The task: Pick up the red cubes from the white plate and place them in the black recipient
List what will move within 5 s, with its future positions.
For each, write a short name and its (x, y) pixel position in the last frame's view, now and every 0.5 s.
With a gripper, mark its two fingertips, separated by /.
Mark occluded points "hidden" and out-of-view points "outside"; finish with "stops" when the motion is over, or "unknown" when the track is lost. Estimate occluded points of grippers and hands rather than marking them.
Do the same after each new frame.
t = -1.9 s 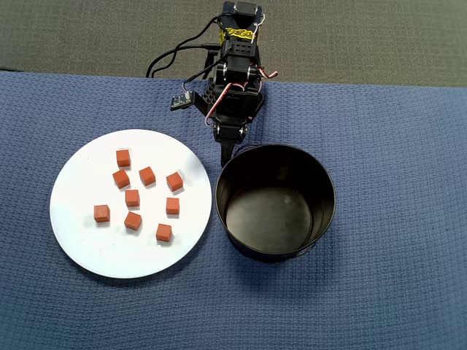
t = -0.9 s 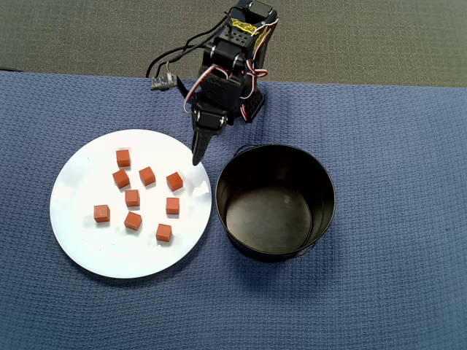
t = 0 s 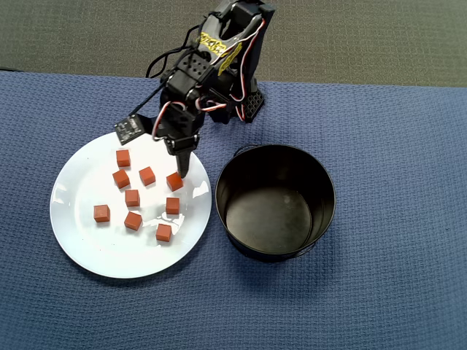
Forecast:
red cube: (174, 182) (174, 182) (174, 181) (173, 181) (172, 180) (207, 168) (273, 198) (290, 190) stops
gripper: (172, 158)/(178, 172) (166, 169)/(172, 181) (170, 174)/(176, 185) (169, 178)/(174, 186) (168, 179)/(169, 181) (199, 162)/(200, 164) (247, 168)/(263, 186) (157, 183)/(156, 197) (158, 190)/(158, 203) (163, 195)/(163, 207) (171, 202)/(172, 213)

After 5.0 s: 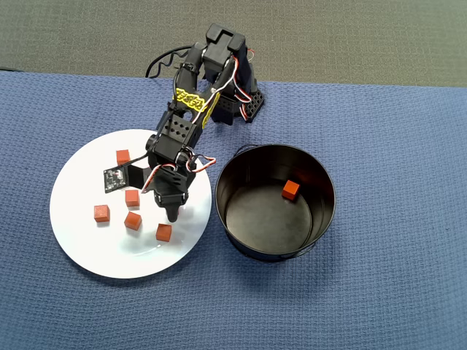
red cube: hidden hidden (186, 192) (251, 208) (286, 218) (293, 218) stops
gripper: (171, 202)/(172, 213) (172, 202)/(173, 204) (164, 185)/(164, 187) (249, 194)/(251, 197) (188, 186)/(193, 205) (140, 177)/(153, 193) (143, 179)/(154, 193) (134, 171)/(144, 186) (133, 173)/(142, 187) (136, 176)/(141, 186) (143, 176)/(147, 184)

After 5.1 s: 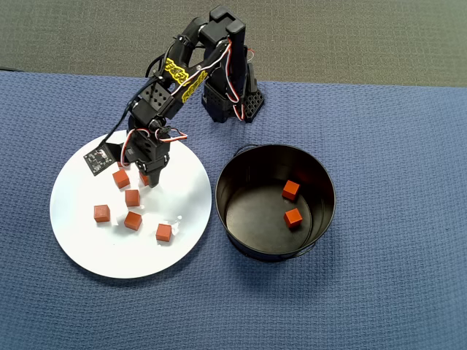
red cube: (147, 176) (184, 185) (220, 195) (252, 199) (282, 202) stops
gripper: (144, 176)/(147, 181) (141, 182)/(142, 184) (204, 204)/(205, 206) (251, 180)/(265, 196) (160, 179)/(162, 195) (130, 149)/(130, 161) (136, 150)/(135, 164) (133, 150)/(136, 166) (129, 150)/(131, 165) (123, 153)/(124, 163) (121, 152)/(121, 155)

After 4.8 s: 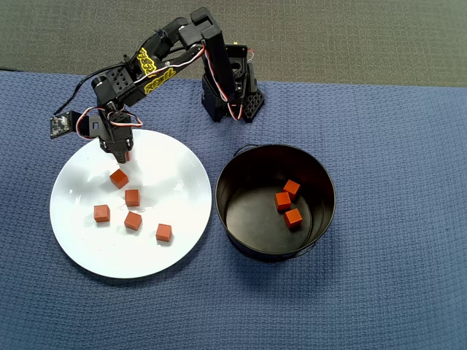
red cube: (123, 155) (117, 156) (165, 173) (207, 186) (249, 200) (266, 206) stops
gripper: (122, 153)/(122, 155) (116, 155)/(116, 157) (167, 175)/(166, 177) (234, 159)/(239, 169) (181, 164)/(186, 181) (136, 162)/(149, 177) (131, 167)/(145, 181) (122, 166)/(134, 178) (114, 171)/(123, 181) (108, 173)/(109, 175) (102, 174)/(103, 176)

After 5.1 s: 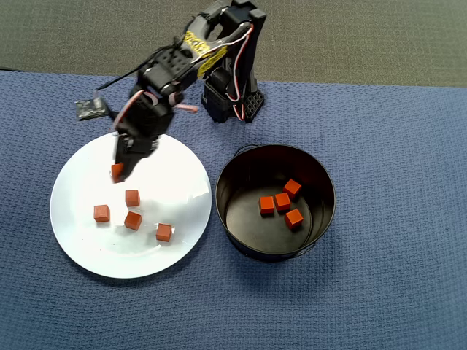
red cube: (282, 202) (282, 202) (293, 205) stops
red cube: (266, 206) (266, 206) (274, 205) (274, 205) (274, 205) (274, 205) (274, 205) (274, 205) (274, 205) (274, 205) (275, 197)
red cube: (119, 172) (219, 176) (237, 222) stops
red cube: (132, 198) (132, 198) (132, 198) (132, 198) (132, 198) (132, 198) (132, 198) (132, 197) (130, 192) (183, 185) (262, 235)
gripper: (115, 173)/(116, 175) (216, 176)/(217, 177) (207, 179)/(215, 199) (146, 184)/(140, 198) (145, 190)/(140, 204) (147, 183)/(147, 196) (139, 188)/(140, 197) (132, 188)/(133, 197) (129, 189)/(129, 191) (164, 177)/(163, 179) (251, 184)/(259, 201)

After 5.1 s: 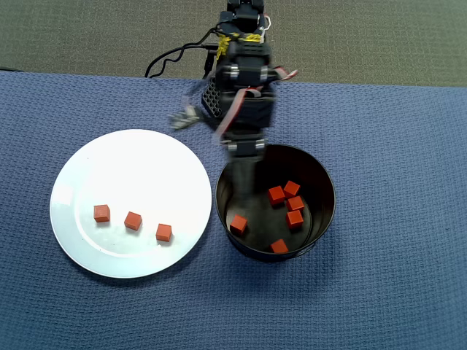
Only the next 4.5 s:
red cube: (163, 233) (163, 233) (163, 233) (163, 233) (164, 232) (165, 230) (166, 228) (167, 225) (211, 214) (254, 203)
gripper: (235, 185)/(242, 205) (141, 195)/(134, 214) (142, 215)/(139, 227) (154, 217)/(154, 232) (157, 220)/(157, 234) (162, 221)/(163, 234) (163, 219)/(162, 228) (164, 222)/(163, 224) (149, 210)/(149, 212) (217, 203)/(216, 204)

